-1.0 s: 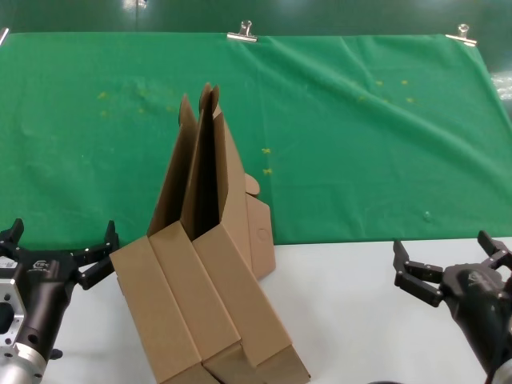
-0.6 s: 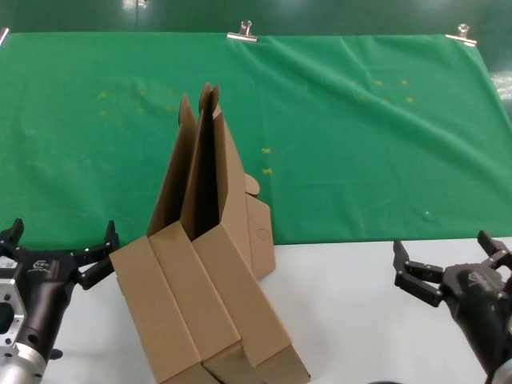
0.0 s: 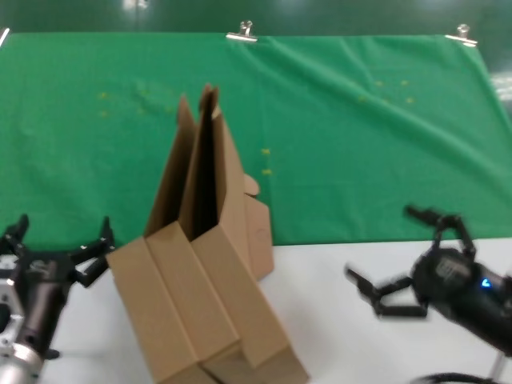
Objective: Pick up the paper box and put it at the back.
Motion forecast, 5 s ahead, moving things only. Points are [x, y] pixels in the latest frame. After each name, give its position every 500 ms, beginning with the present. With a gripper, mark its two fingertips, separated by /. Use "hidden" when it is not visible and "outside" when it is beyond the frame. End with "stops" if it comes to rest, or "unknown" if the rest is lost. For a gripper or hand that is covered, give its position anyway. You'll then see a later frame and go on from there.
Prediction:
brown cardboard box: [242, 262] [242, 261] [242, 261] [240, 257] [239, 248] [353, 176] [457, 113] [430, 126] [413, 140] [410, 154] [411, 158]
left gripper: [25, 215]/[106, 217] [43, 208]/[98, 210] [61, 206]/[84, 206] [67, 206]/[79, 206] [69, 206]/[77, 206] [69, 206]/[77, 206] [68, 206]/[77, 206] [67, 206]/[78, 206] [59, 206]/[83, 207] [44, 207]/[96, 209] [26, 214]/[107, 216]
right gripper: [346, 270]/[406, 209] [376, 382]/[370, 294] [310, 382]/[302, 307] [287, 374]/[290, 327] [280, 363]/[285, 347] [356, 262]/[360, 259] [428, 172]/[432, 170] [419, 188]/[423, 184] [420, 200]/[423, 193] [435, 207]/[436, 193] [404, 172]/[419, 134]

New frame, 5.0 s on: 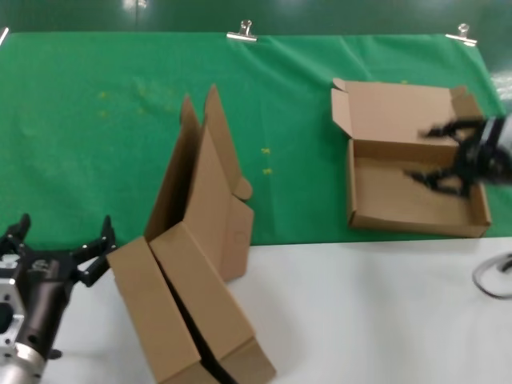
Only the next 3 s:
right gripper: [404, 172]/[419, 134] [462, 29]/[510, 32] [456, 74]/[510, 83] [450, 118]/[510, 133] [443, 163]/[510, 184] [424, 184]/[502, 194] [410, 209]/[493, 210]

